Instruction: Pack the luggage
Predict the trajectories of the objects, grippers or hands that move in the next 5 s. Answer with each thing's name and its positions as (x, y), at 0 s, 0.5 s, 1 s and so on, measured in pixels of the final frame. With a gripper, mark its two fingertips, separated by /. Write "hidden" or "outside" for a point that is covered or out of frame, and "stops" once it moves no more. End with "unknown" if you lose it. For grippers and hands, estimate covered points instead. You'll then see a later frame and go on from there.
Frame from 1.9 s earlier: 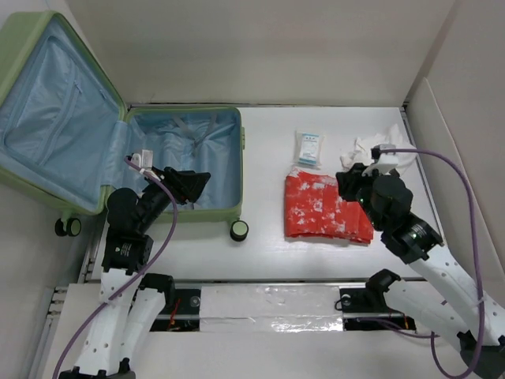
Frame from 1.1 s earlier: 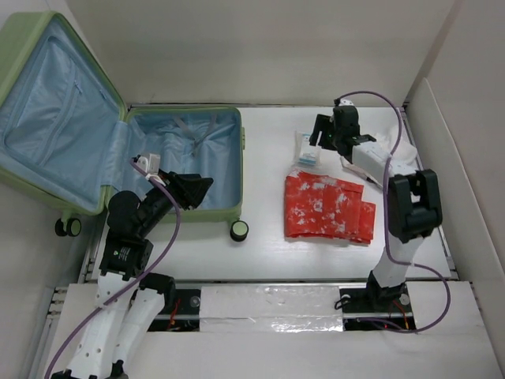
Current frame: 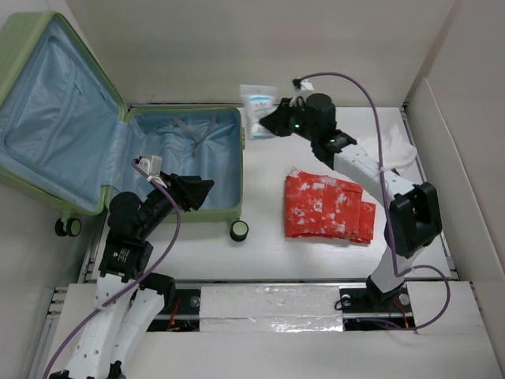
white and blue plastic packet: (260, 111) (186, 171) (171, 183) (171, 183) (171, 183) (171, 183) (172, 185) (175, 188) (175, 188) (175, 188) hidden
red and white folded garment: (327, 207) (327, 207) (327, 207) (327, 207) (338, 208) (342, 201) (239, 130) (175, 163) (169, 166) (164, 166) (164, 166)
robot's left gripper: (201, 177)/(213, 180) (206, 172)/(220, 175) (285, 193)/(303, 197) (279, 208)/(301, 209) (304, 207)/(308, 206) (313, 188)/(317, 189) (243, 98)/(247, 97) (149, 165)/(155, 159) (132, 161)/(143, 151) (277, 128)/(287, 128) (311, 180)/(321, 181)
robot's right gripper: (262, 121)/(263, 121) (245, 146)/(259, 146) (350, 143)/(354, 142) (353, 159)/(362, 158) (349, 163)/(358, 162) (352, 164)/(361, 163) (355, 163)/(365, 161) (352, 167)/(362, 164) (349, 165)/(350, 165) (374, 152)/(387, 159) (390, 176)/(398, 185)

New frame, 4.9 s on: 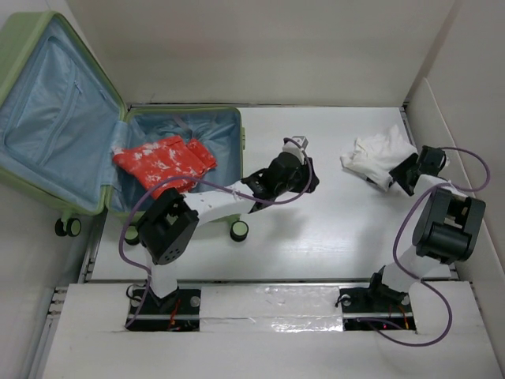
white garment with black print: (380, 156) (353, 163) (326, 170) (315, 172) (325, 177) (331, 180) (331, 181) (328, 182) (328, 183) (331, 181) (318, 181)
robot's left gripper: (307, 179)/(317, 180) (301, 184)/(311, 185) (281, 179)/(292, 178) (284, 190)/(297, 189) (285, 176)/(292, 174) (283, 190)/(294, 188) (296, 193)/(307, 190) (276, 170)/(287, 165) (307, 202)/(319, 197) (314, 193)/(325, 185) (305, 189)/(307, 188)
robot's right gripper: (395, 174)/(404, 185) (363, 169)/(365, 170) (320, 162)/(334, 169) (331, 167)/(345, 174) (342, 189)/(343, 190) (353, 173)/(362, 182) (348, 191)/(354, 197) (331, 197)/(344, 205) (345, 180)/(363, 188) stops

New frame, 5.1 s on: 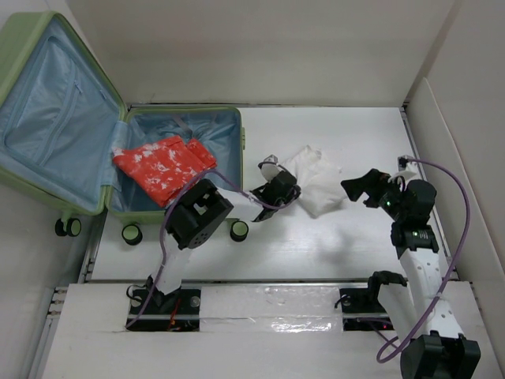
white garment with black print: (314, 181) (290, 162) (251, 106) (169, 151) stops
robot's left gripper: (297, 189)/(300, 188) (297, 140)/(299, 140) (215, 86)/(217, 85) (171, 164)/(174, 161) (119, 171)/(124, 163) (45, 202)/(50, 184) (45, 192)/(51, 175) (32, 188)/(42, 166) (7, 175)/(20, 148) outside (40, 102)/(67, 83)
robot's right gripper: (343, 181)/(361, 185) (344, 170)/(361, 174) (343, 166)/(359, 169) (339, 168)/(355, 169) (322, 177)/(322, 177) (302, 187)/(307, 185) (302, 189)/(307, 186) (305, 188)/(312, 185) (306, 188)/(313, 185) (307, 189)/(314, 185) (304, 191)/(311, 187)

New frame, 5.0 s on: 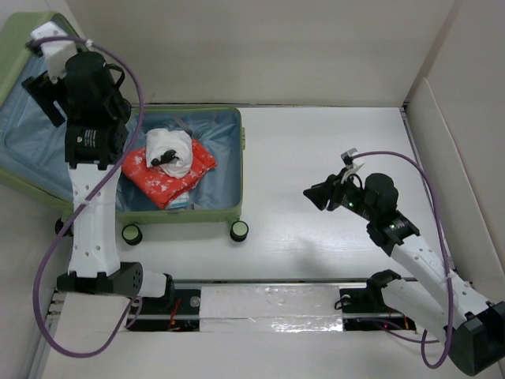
green hard-shell suitcase: (114, 133) (114, 133) (114, 132) (114, 132) (129, 136) (162, 140) (182, 148) (189, 152) (189, 152) (189, 152) (210, 152)
robot's left gripper: (40, 102)/(67, 83) (54, 220)/(61, 191) (32, 211)/(41, 184) (35, 187)/(38, 181) (80, 176)/(82, 172) (139, 168)/(153, 167) (195, 184)/(211, 203) (134, 110)/(149, 101) (76, 120)/(86, 107) (104, 146)/(113, 136) (128, 165)/(136, 155)
robot's right gripper: (304, 191)/(311, 187) (304, 190)/(312, 186) (302, 193)/(309, 188) (295, 199)/(301, 194) (292, 197)/(300, 193) (275, 187)/(283, 184) (289, 165)/(290, 165) (288, 165)/(288, 165) (284, 153)/(286, 153) (268, 156)/(272, 155) (265, 159)/(269, 158)

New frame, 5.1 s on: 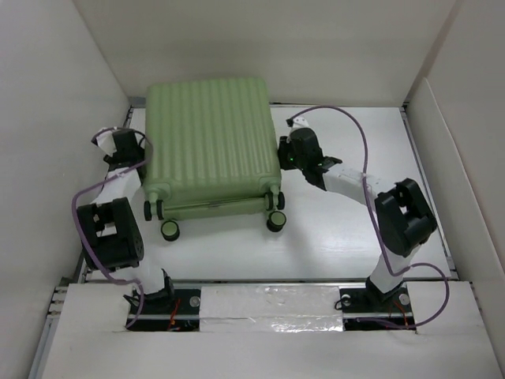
green hard-shell suitcase: (213, 152) (247, 155) (259, 158) (258, 158) (257, 156) (261, 160) (273, 158) (283, 156) (283, 156) (283, 156) (279, 154)
robot's left gripper: (135, 165)/(143, 155) (183, 201)/(195, 192) (146, 126)/(157, 110) (171, 111)/(183, 100) (189, 120)/(199, 111) (177, 172)/(185, 160) (182, 207)/(197, 196) (199, 165)/(215, 154) (156, 120)/(165, 104) (186, 110)/(197, 99) (204, 128)/(214, 118)
robot's right gripper: (273, 158)/(277, 158) (324, 137)/(327, 137) (324, 159)/(325, 159) (321, 205)/(321, 205) (319, 184)/(320, 184) (329, 146)/(331, 146) (305, 111)/(325, 111) (348, 108)/(357, 110) (377, 179)/(377, 179) (365, 178)/(366, 178) (360, 167)/(361, 167)

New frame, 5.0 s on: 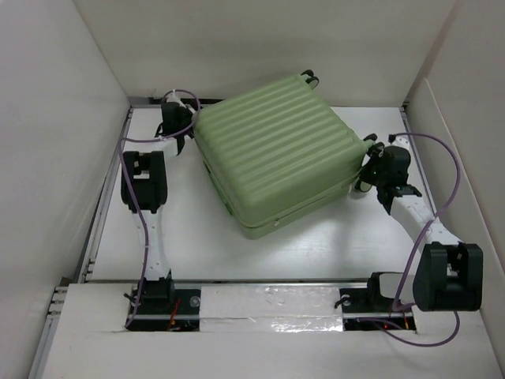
green hard-shell suitcase: (280, 154) (259, 159) (241, 162) (241, 162) (241, 162) (240, 162) (237, 160) stops
robot's left gripper: (206, 126)/(216, 117) (175, 161)/(183, 146) (146, 129)/(155, 111) (235, 99)/(237, 99) (310, 239)/(312, 241) (258, 250)/(265, 251) (229, 238)/(240, 234) (227, 238)/(239, 233) (226, 236)/(238, 230) (222, 224)/(233, 217) (228, 223)/(236, 218)
robot's right gripper: (360, 167)/(362, 168) (336, 133)/(337, 133) (303, 95)/(315, 98) (327, 132)/(327, 132) (325, 185)/(325, 185) (308, 206)/(308, 206) (301, 207)/(301, 207) (303, 200)/(307, 198) (304, 203)/(310, 199) (300, 202)/(303, 198) (299, 200)/(299, 200)

